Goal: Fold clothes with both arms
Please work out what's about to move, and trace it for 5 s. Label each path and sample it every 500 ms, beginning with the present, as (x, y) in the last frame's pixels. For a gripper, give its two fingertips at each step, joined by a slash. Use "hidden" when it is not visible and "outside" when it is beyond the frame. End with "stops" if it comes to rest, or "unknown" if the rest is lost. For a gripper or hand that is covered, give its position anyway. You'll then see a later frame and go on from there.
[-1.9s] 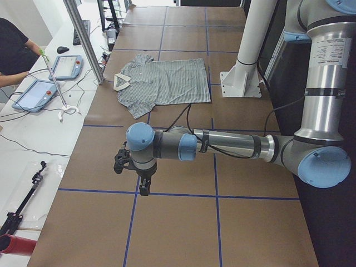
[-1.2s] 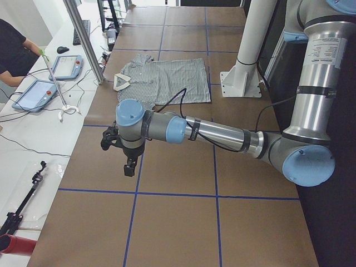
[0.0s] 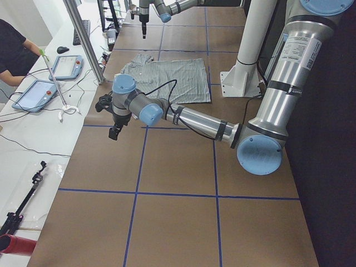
robot's left gripper: (115, 138)/(125, 125) (112, 132)/(121, 118) stops
robot's right gripper: (145, 39)/(144, 34) (139, 49)/(139, 43) (139, 55)/(138, 49) (140, 56)/(139, 50) (140, 57)/(140, 51) (140, 57)/(140, 53) (139, 56)/(139, 55) (139, 55)/(139, 55) (139, 59)/(139, 59) (137, 69)/(137, 69) (137, 70)/(137, 70)

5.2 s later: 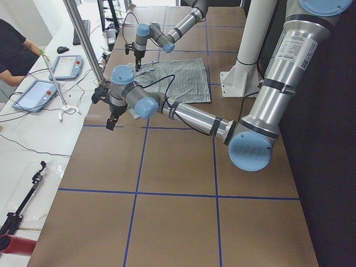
robot's left gripper: (111, 129)/(119, 116) (120, 119)/(125, 106) (133, 115)/(134, 104) (137, 120)/(138, 110) (137, 121)/(139, 111) (136, 122)/(137, 112) (135, 120)/(135, 115) (135, 119)/(135, 115) (134, 112)/(134, 112) (134, 94)/(134, 94) (142, 85)/(142, 85)
robot's right gripper: (137, 71)/(137, 69) (140, 66)/(140, 59) (148, 46)/(149, 40) (151, 40)/(152, 35) stops

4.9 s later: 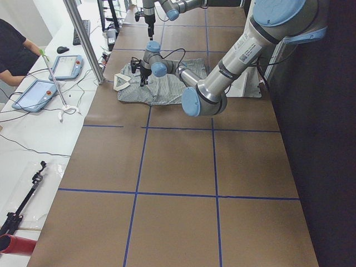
robot's left gripper: (141, 87)/(141, 87) (138, 84)/(138, 84) (138, 84)/(137, 77) (152, 86)/(151, 76) (168, 85)/(168, 74) (171, 83)/(171, 72) (171, 82)/(171, 71) (171, 82)/(171, 70) (171, 81)/(171, 70) (171, 82)/(171, 71) (185, 90)/(182, 79)
robot's right gripper: (152, 42)/(153, 36) (152, 42)/(153, 36) (153, 42)/(154, 36) (160, 47)/(161, 42) (180, 54)/(182, 49) (193, 60)/(194, 54) (197, 62)/(198, 56) (200, 63)/(200, 57) (201, 62)/(201, 60) (202, 60)/(202, 60) (202, 59)/(202, 58)

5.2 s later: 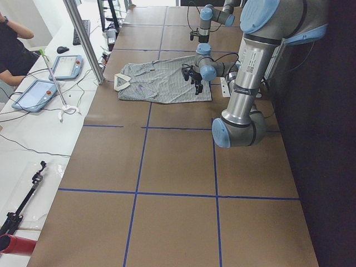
striped polo shirt: (164, 81) (164, 80) (165, 80) (165, 80) (165, 80) (164, 80) (167, 80) (172, 80) (181, 80) (177, 81) (170, 82)
robot's left gripper: (196, 94)/(192, 85) (214, 100)/(208, 92) (214, 101)/(208, 94) (213, 103)/(208, 95) (212, 102)/(208, 98) (209, 99)/(209, 98) (208, 97)/(208, 97) (217, 94)/(217, 94) (228, 92)/(228, 91) (216, 86)/(216, 86) (192, 87)/(192, 87)
robot's right gripper: (202, 58)/(202, 58) (201, 57)/(201, 57) (200, 56)/(200, 56) (200, 56)/(200, 56) (200, 56)/(200, 56) (200, 56)/(200, 55) (203, 54)/(203, 54) (215, 54)/(215, 54) (218, 51)/(218, 51) (208, 51)/(208, 51) (187, 47)/(187, 47)

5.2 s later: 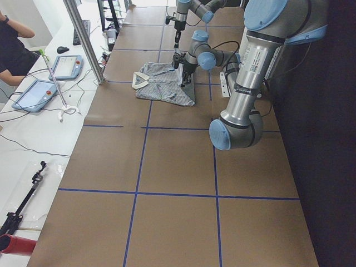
striped polo shirt: (167, 83) (162, 83) stops
robot's left gripper: (183, 87)/(183, 87) (162, 89)/(162, 89) (146, 95)/(146, 95) (142, 96)/(142, 95) (142, 97)/(141, 90) (144, 94)/(143, 83) (148, 87)/(147, 77) stops
robot's right gripper: (177, 48)/(177, 48) (159, 49)/(159, 49) (147, 53)/(147, 53) (144, 55)/(144, 55) (144, 55)/(144, 55) (147, 56)/(149, 52) (163, 57)/(166, 53) (177, 63)/(180, 57) (178, 65)/(180, 58) (177, 65)/(179, 59) (178, 64)/(178, 63)

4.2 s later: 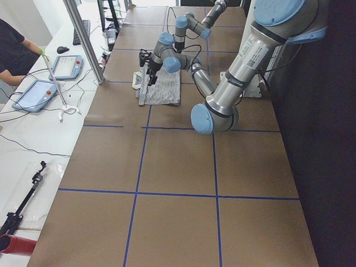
striped polo shirt: (159, 83) (159, 83) (159, 83) (161, 82) (174, 76) (187, 71) stops
robot's left gripper: (149, 86)/(148, 75) (149, 86)/(148, 75) (149, 85)/(148, 75) (150, 84)/(148, 73) (152, 82)/(151, 71) (157, 81)/(155, 71) (177, 84)/(174, 74) (192, 91)/(186, 83) (198, 93)/(191, 85) (198, 93)/(192, 87) (195, 91)/(195, 90)
robot's right gripper: (178, 64)/(179, 58) (177, 65)/(179, 60) (178, 63)/(178, 63) (182, 61)/(182, 61) (204, 54)/(205, 54) (218, 52)/(218, 51) (202, 49)/(204, 45) (187, 41)/(189, 38) (184, 40)/(186, 37) stops

